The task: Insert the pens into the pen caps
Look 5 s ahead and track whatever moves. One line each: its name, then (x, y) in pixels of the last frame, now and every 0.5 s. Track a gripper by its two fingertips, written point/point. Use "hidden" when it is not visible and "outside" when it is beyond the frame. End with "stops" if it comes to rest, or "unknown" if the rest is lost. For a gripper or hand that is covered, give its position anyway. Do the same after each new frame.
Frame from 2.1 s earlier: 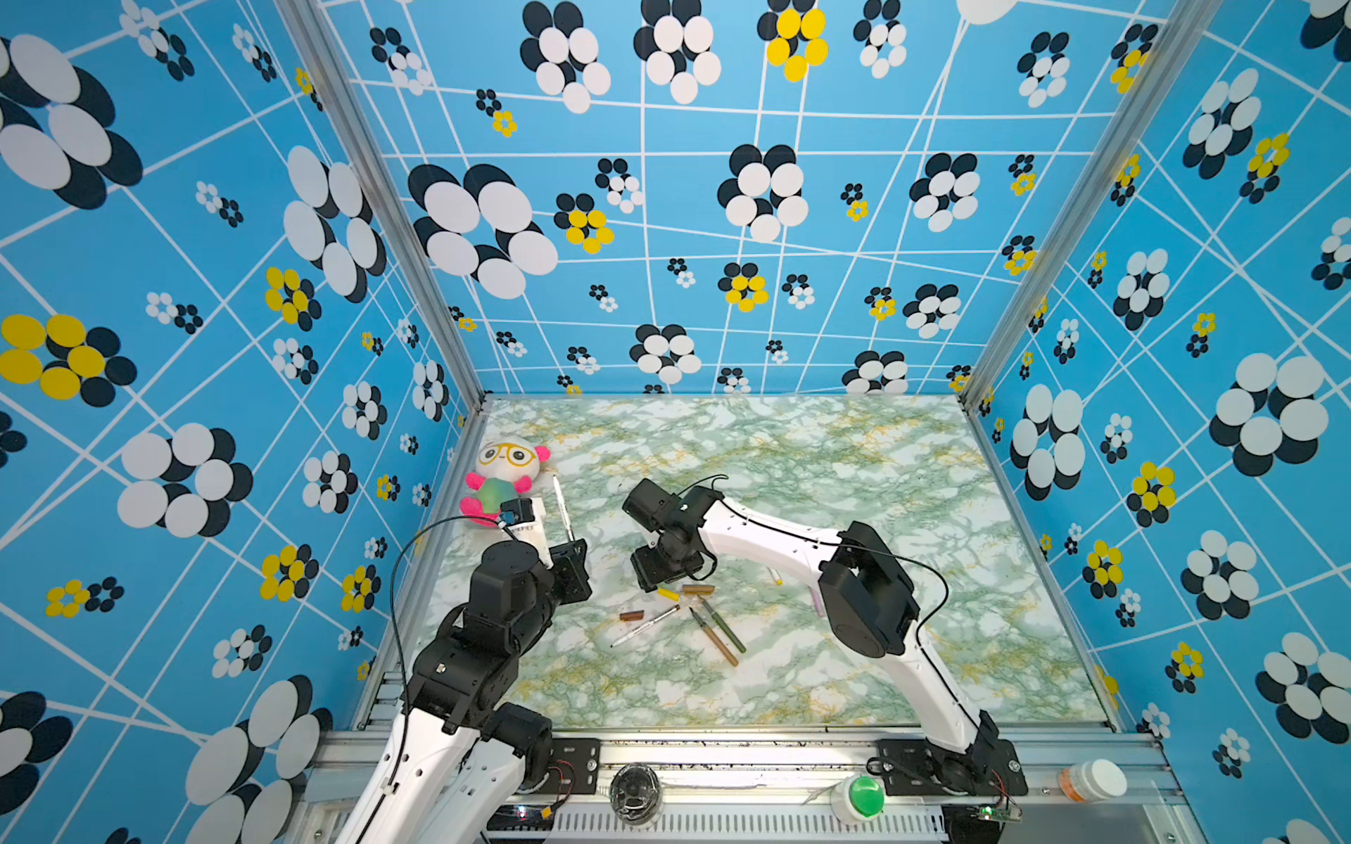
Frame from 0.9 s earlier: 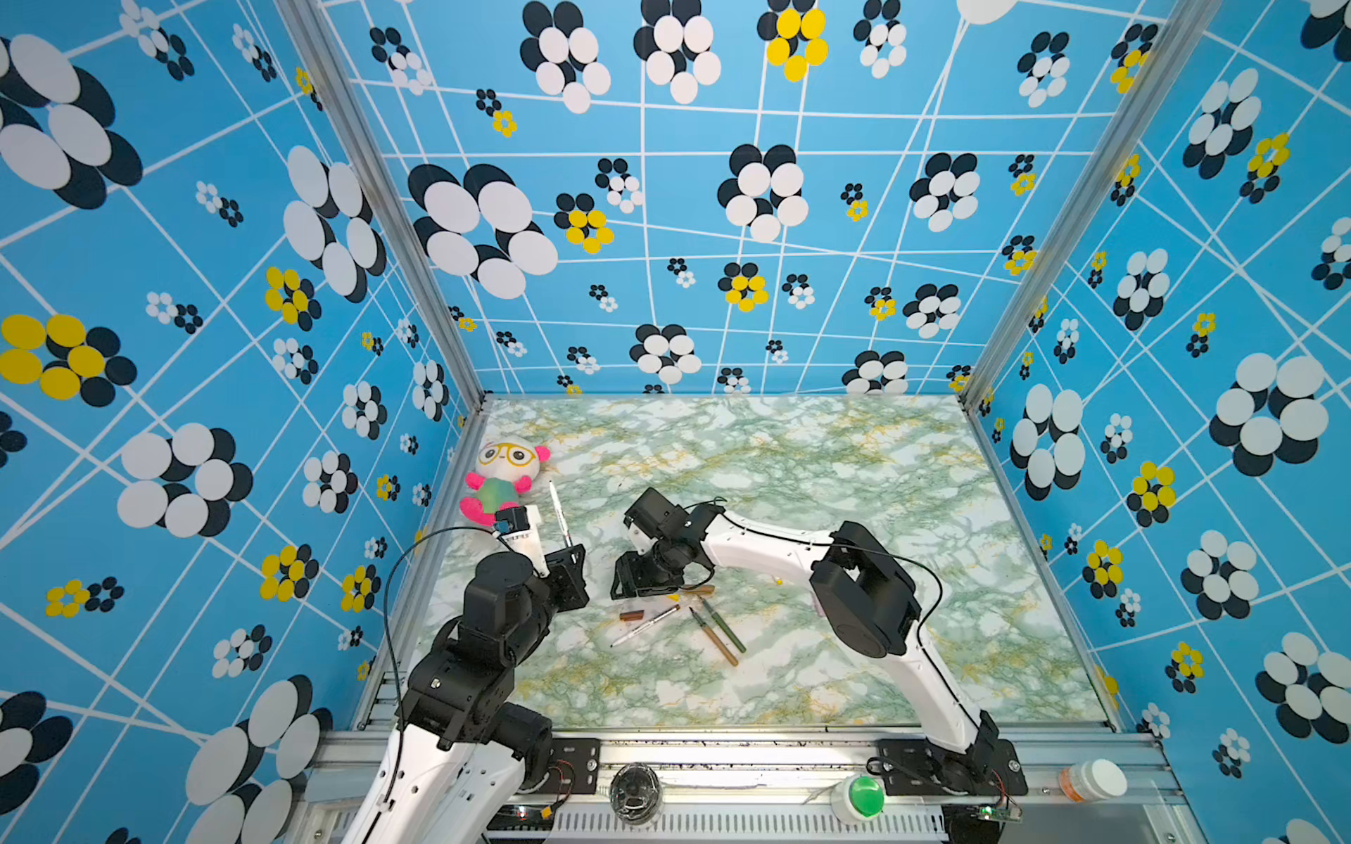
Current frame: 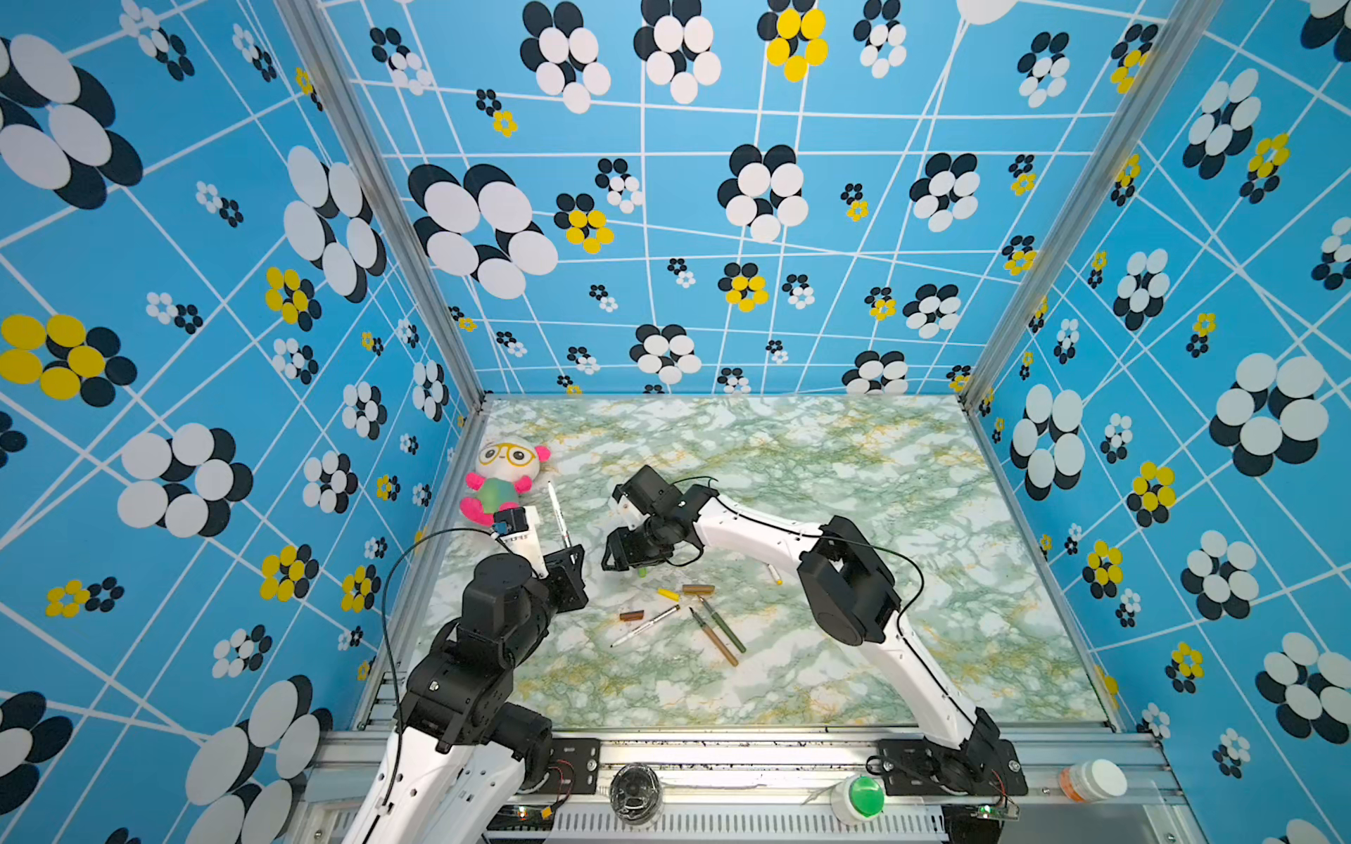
white pen with green tip: (559, 519) (561, 519) (566, 517) (566, 517) (569, 517) (593, 517) (669, 534) (686, 538) stops
light green pen cap: hidden hidden hidden hidden hidden hidden (718, 504) (720, 496) (708, 492) (697, 490) (690, 492)
robot's left gripper: (575, 551)/(582, 549) (578, 551)/(584, 549) (580, 550)/(586, 549) (580, 550)/(586, 549) (581, 550)/(587, 549) (607, 552)/(613, 551) (672, 570)/(678, 571) (688, 573)/(693, 574) stops
robot's right gripper: (604, 565)/(626, 561) (629, 563)/(651, 556) (630, 564)/(645, 556) (637, 565)/(644, 560) (649, 563)/(653, 560) (680, 527)/(685, 527) (714, 490)/(718, 492) (716, 483)/(720, 484) (702, 487)/(706, 489) (694, 477)/(697, 479) (686, 481)/(689, 483)

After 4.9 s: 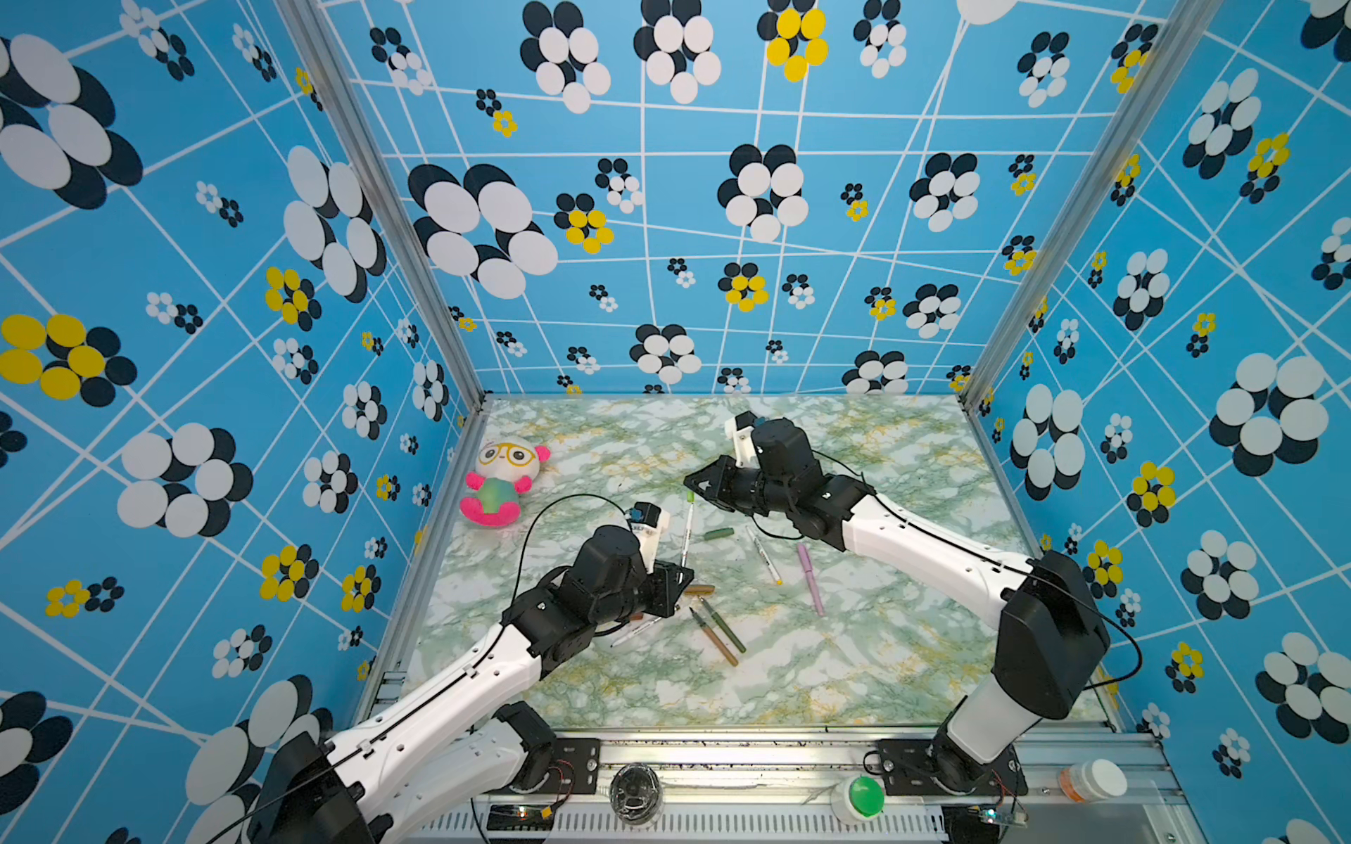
robot's left gripper: (687, 574)/(693, 575) (685, 573)/(691, 574) (684, 573)/(690, 574) (684, 573)/(689, 574) (682, 574)/(688, 575) (682, 577)/(687, 578) (680, 575)/(686, 576) (680, 567)/(686, 568) (668, 560)/(674, 561) (663, 555)/(669, 557) (669, 549)/(673, 550)
robot's right gripper: (686, 480)/(690, 482) (686, 481)/(690, 483) (686, 478)/(689, 480) (683, 481)/(686, 483) (682, 483)/(686, 484) (681, 486)/(685, 487) (679, 492)/(683, 493) (676, 492)/(679, 493) (671, 492)/(676, 493) (664, 492)/(668, 493) (659, 491)/(662, 491)

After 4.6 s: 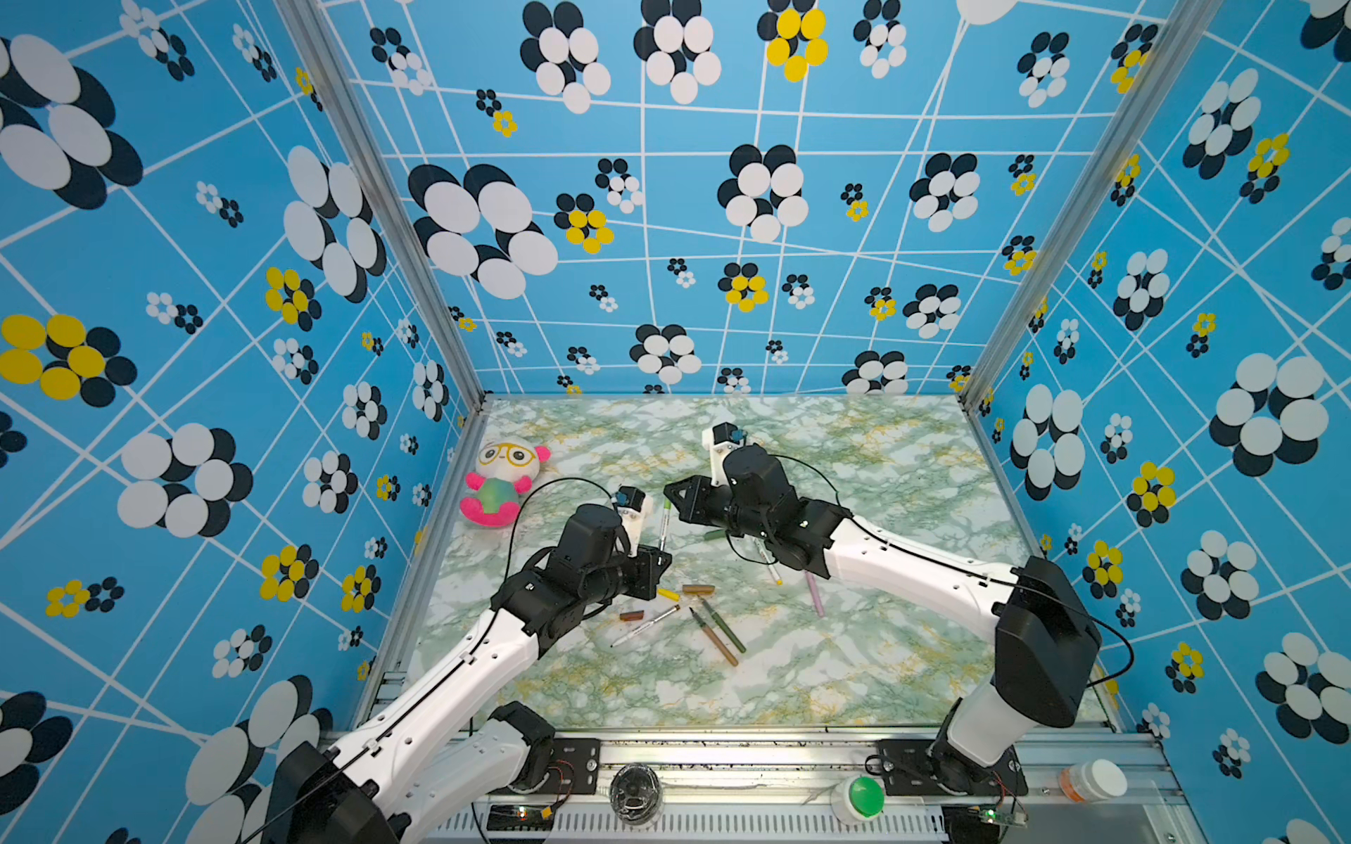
white pen with green tip: (663, 532) (663, 523) (662, 520) (658, 514) (654, 497) (655, 488) (660, 489) hidden hidden hidden hidden
light green pen cap: (667, 498) (665, 487) (663, 483) (658, 479) (654, 461) (655, 452) (660, 455) hidden hidden hidden hidden
robot's left gripper: (665, 555)/(671, 556) (669, 548)/(674, 549) (668, 546)/(673, 547) (665, 546)/(670, 548) (665, 526)/(669, 528) (667, 518)/(672, 521) (672, 521)/(677, 523) (673, 522)/(678, 524) (657, 527)/(685, 541) stops
robot's right gripper: (664, 493)/(668, 494) (659, 491)/(662, 491) (657, 493)/(661, 493) (658, 499)/(660, 499) (661, 519)/(669, 517) (663, 515)/(677, 511) (653, 499)/(667, 495) (656, 497)/(660, 496) (721, 489)/(725, 490) (786, 566)/(791, 566) (790, 588)/(795, 588)

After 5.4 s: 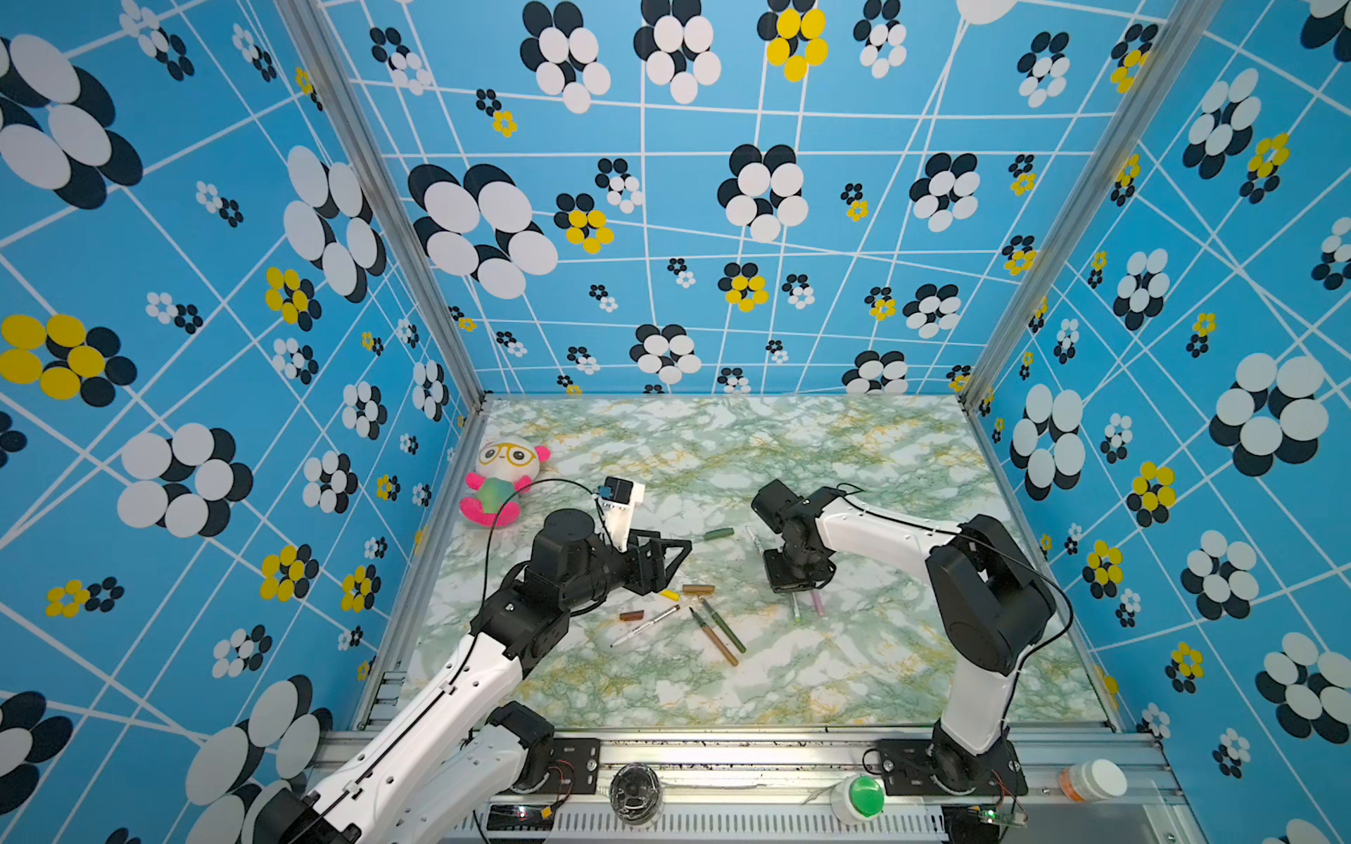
white pen with yellow tip: (766, 559) (766, 559) (766, 559) (766, 559) (766, 559) (766, 559) (762, 556) (755, 553) (737, 513) (702, 494) (678, 497)
robot's left gripper: (661, 537)/(690, 546) (661, 537)/(690, 546) (661, 537)/(690, 546) (657, 536)/(689, 545) (646, 528)/(685, 540) (639, 531)/(681, 542) (637, 530)/(678, 541) (624, 528)/(668, 538) (628, 533)/(667, 542) (661, 537)/(686, 539) (681, 532)/(700, 533)
robot's right gripper: (786, 589)/(790, 588) (784, 586)/(788, 585) (782, 585)/(791, 584) (775, 566)/(790, 564) (751, 540)/(768, 537) (743, 547)/(762, 542) (744, 549)/(758, 545) (746, 549)/(750, 548) (735, 506)/(739, 507) (696, 487)/(700, 488) (672, 489)/(675, 490)

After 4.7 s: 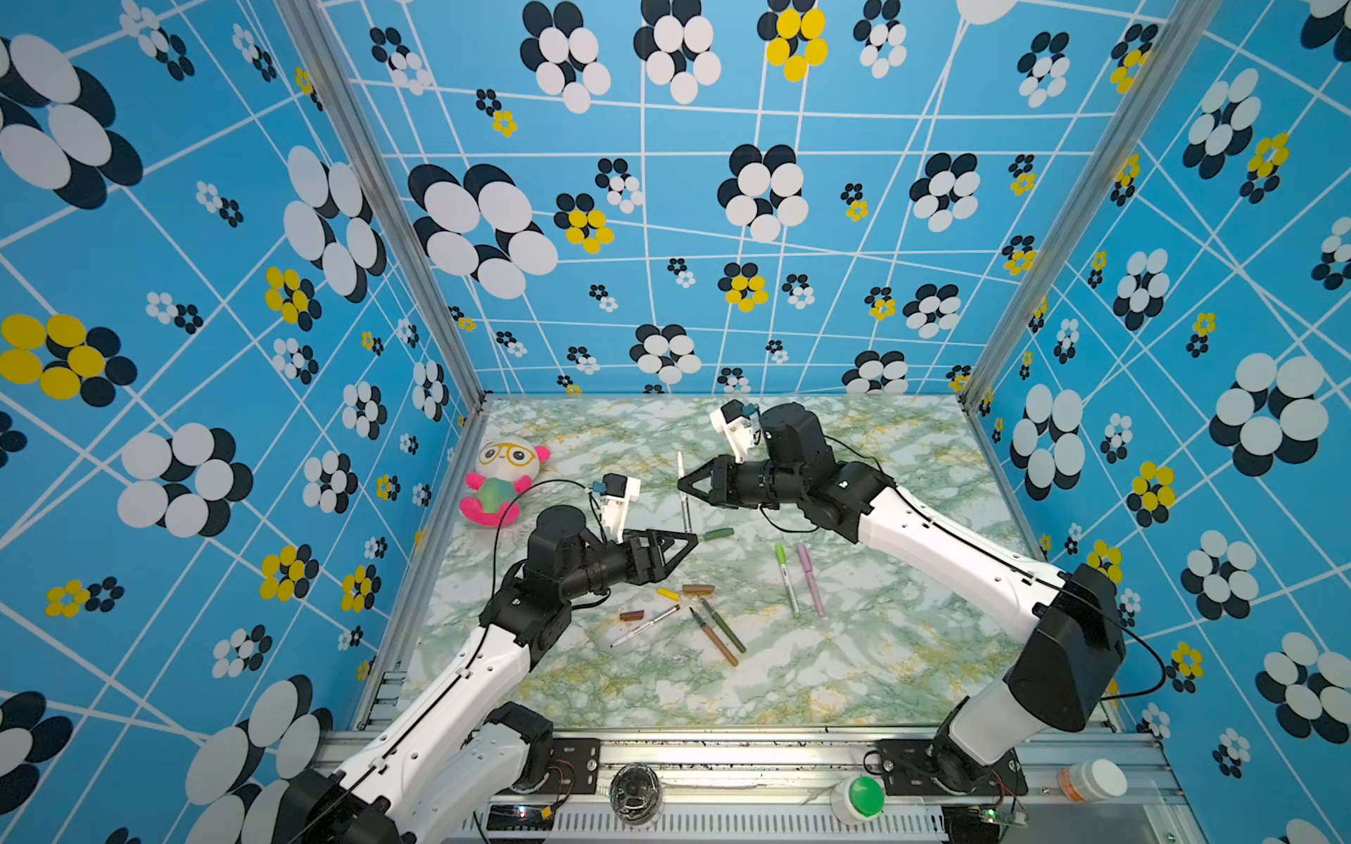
white pen with yellow tip: (684, 492) (675, 501) (665, 505) (627, 511) (585, 524) stops
robot's left gripper: (674, 539)/(697, 540) (684, 524)/(697, 525) (684, 523)/(688, 523) (635, 534)/(640, 533) (599, 545)/(605, 544) stops
robot's right gripper: (679, 484)/(682, 485) (671, 497)/(673, 498) (667, 501)/(669, 502) (669, 511)/(679, 510) (660, 577)/(681, 575) (638, 600)/(663, 599) (641, 607)/(667, 605) (641, 598)/(667, 596) (649, 593)/(675, 590) (654, 596)/(680, 592) (664, 599)/(690, 594)

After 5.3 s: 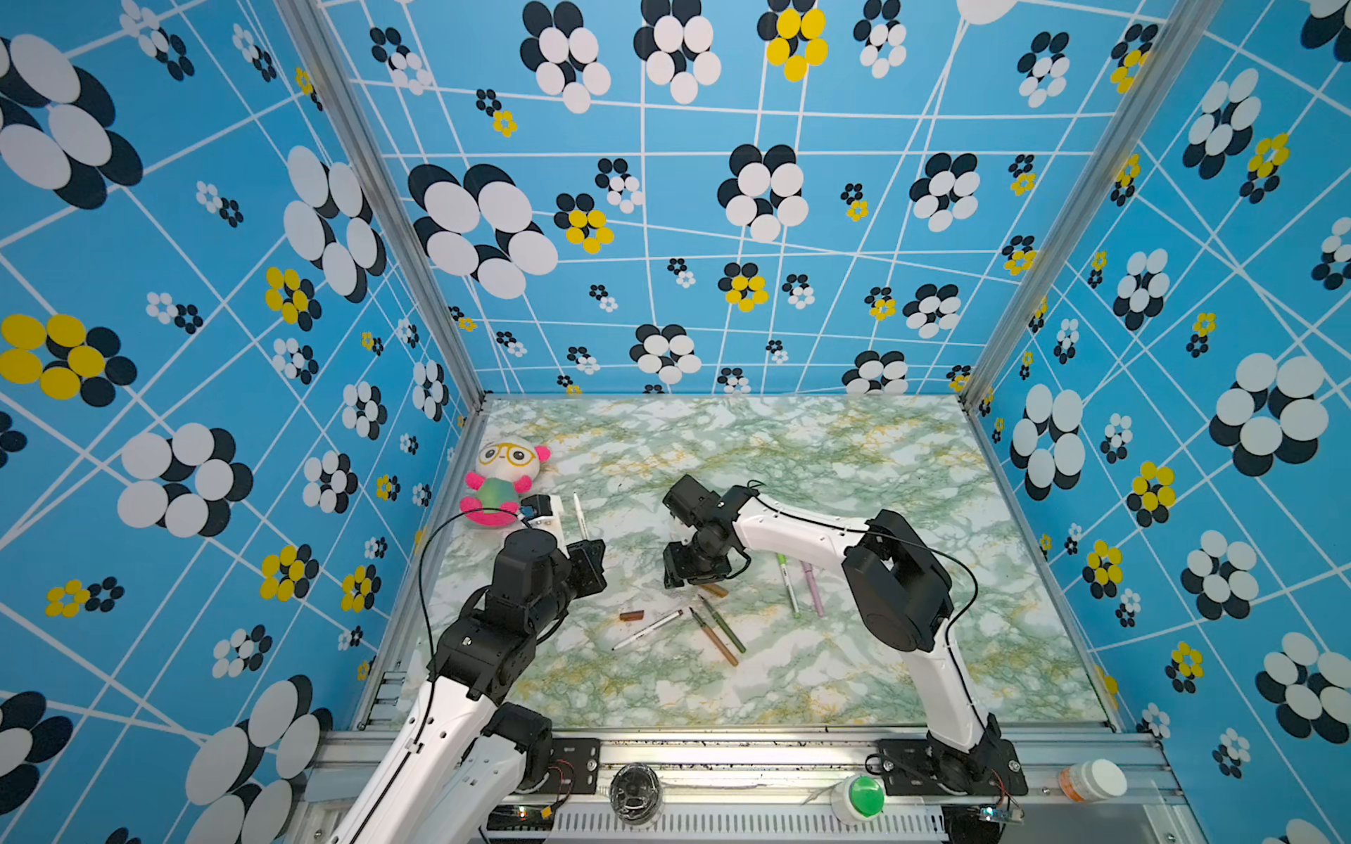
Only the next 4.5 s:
white pen with yellow tip: (581, 525) (581, 525) (581, 524) (581, 522) (581, 521) (581, 521) (590, 522) (625, 525) (669, 541) (673, 537)
yellow pen cap: hidden hidden (686, 568) (687, 569) (690, 571) (692, 575) (692, 576) (707, 496) (699, 488) (686, 486)
robot's left gripper: (596, 546)/(603, 544) (596, 546)/(602, 544) (597, 545)/(603, 544) (597, 543)/(603, 541) (596, 543)/(602, 541) (597, 543)/(603, 541) (599, 544)/(605, 542) (638, 548)/(643, 547) (677, 567)/(682, 568) (680, 565)/(685, 566)
robot's right gripper: (667, 584)/(693, 580) (666, 568)/(688, 565) (674, 559)/(691, 554) (682, 559)/(690, 556) (681, 562)/(691, 559) (684, 563)/(691, 561) (685, 565)/(690, 564) (700, 484)/(704, 485) (697, 473)/(700, 475) (683, 469)/(687, 471)

